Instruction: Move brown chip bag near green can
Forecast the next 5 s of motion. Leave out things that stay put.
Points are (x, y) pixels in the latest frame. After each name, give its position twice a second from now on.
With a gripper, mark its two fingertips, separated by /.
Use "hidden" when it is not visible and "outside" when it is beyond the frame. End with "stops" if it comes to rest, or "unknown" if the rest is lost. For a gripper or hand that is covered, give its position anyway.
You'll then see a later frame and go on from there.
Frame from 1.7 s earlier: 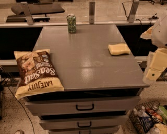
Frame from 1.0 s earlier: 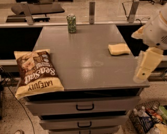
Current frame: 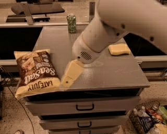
brown chip bag: (38, 73) (38, 73) (38, 73) (37, 72) (40, 67) (45, 60) (53, 52) (60, 46) (73, 43) (86, 35) (97, 31)
robot gripper: (63, 89)/(60, 85) (43, 90)/(41, 85) (32, 90)/(32, 84) (28, 88)/(30, 82) (36, 80)/(37, 77) (45, 70)/(45, 67) (52, 59)/(53, 56) (58, 51)/(59, 49) (70, 48)/(71, 46) (82, 40)/(83, 38) (92, 35)/(93, 33)

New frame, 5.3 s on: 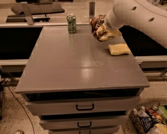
brown chip bag: (104, 29) (105, 29) (101, 29) (96, 27) (92, 26) (89, 25) (87, 25) (87, 26) (86, 27) stops
robot gripper: (99, 32)/(99, 31) (99, 32)/(100, 30) (96, 32)/(97, 30) (91, 31)/(92, 29) (87, 30)/(87, 28) (84, 29)/(85, 27) (83, 29)/(83, 27) (81, 31)/(82, 27) (80, 33)/(81, 27) (80, 31)/(80, 26) (80, 30)/(80, 25)

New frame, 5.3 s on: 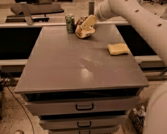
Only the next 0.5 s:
robot gripper: (80, 29)/(80, 25) (94, 27)/(94, 24)

